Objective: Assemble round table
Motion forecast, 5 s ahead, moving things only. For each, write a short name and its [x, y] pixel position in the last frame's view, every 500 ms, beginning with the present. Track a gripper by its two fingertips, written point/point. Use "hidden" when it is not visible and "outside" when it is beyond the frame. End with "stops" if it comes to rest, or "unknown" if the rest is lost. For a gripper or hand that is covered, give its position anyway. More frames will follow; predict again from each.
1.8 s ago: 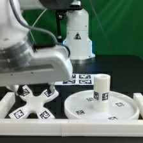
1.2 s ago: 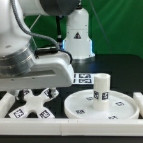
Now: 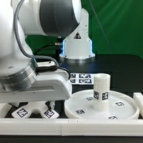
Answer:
white cross-shaped table base: [36, 104] [38, 103] [40, 101] [39, 102] [39, 102] [38, 102] [38, 102] [39, 102] [40, 99] [41, 89] [49, 71]
gripper: [23, 109]/[48, 107] [22, 106]/[48, 104] [24, 102]/[49, 99] [27, 103]/[52, 100] [25, 101]/[51, 96] [26, 101]/[52, 96] [26, 103]/[51, 98] [30, 109]/[54, 104] [33, 109]/[51, 105] [36, 98]/[50, 95] [49, 72]/[63, 70]

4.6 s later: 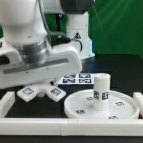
white cross-shaped table base: [41, 87] [51, 67] [81, 50] [86, 49] [94, 57] [101, 64] [102, 66] [102, 69] [102, 70] [101, 71] [100, 71]
gripper: [37, 91]/[51, 88] [47, 74]/[61, 72] [75, 60]/[89, 57] [83, 57]/[97, 54] [95, 70]/[109, 67] [97, 73]/[112, 71] [98, 75]/[113, 73] [93, 76]/[118, 72] [93, 74]/[118, 70] [84, 71]/[108, 68] [87, 63]/[113, 60]

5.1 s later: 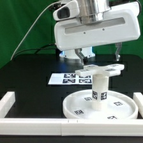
white cross-shaped table base: [100, 71] [100, 71] [100, 71] [100, 71] [100, 71] [102, 71] [103, 71] stops
gripper: [88, 64]/[113, 61] [87, 62]/[111, 61] [89, 67]/[114, 66] [89, 69]/[113, 69] [93, 69]/[109, 69] [95, 69]/[110, 70] [99, 69]/[107, 71] [99, 66]/[111, 69] [96, 62]/[119, 62] [90, 63]/[115, 62] [91, 70]/[116, 66]

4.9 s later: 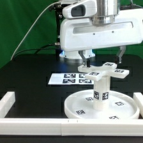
gripper: [90, 67]/[115, 64] [91, 73]/[116, 70] [94, 73]/[111, 71] [96, 72]/[111, 73] [97, 71]/[109, 73] [89, 64]/[114, 62] [91, 66]/[116, 62] [95, 70]/[114, 65] [95, 75]/[113, 70] [96, 75]/[109, 72] [94, 75]/[111, 73]

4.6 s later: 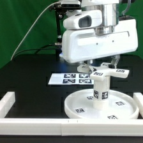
gripper: [95, 75]/[110, 72] [94, 74]/[112, 73] [96, 74]/[109, 75] [92, 69]/[113, 69] [93, 67]/[118, 64] [92, 66]/[116, 62] [95, 69]/[111, 64] [95, 76]/[110, 71] [96, 75]/[109, 72] [94, 74]/[111, 73] [96, 72]/[110, 74]

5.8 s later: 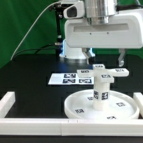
gripper: [93, 64]/[117, 65] [94, 67]/[119, 64] [98, 71]/[115, 65] [93, 76]/[108, 70] [96, 76]/[106, 72] [95, 76]/[110, 73] [94, 75]/[111, 75] [96, 74]/[110, 76] [98, 73]/[107, 77] [97, 64]/[112, 68] [94, 63]/[118, 63]

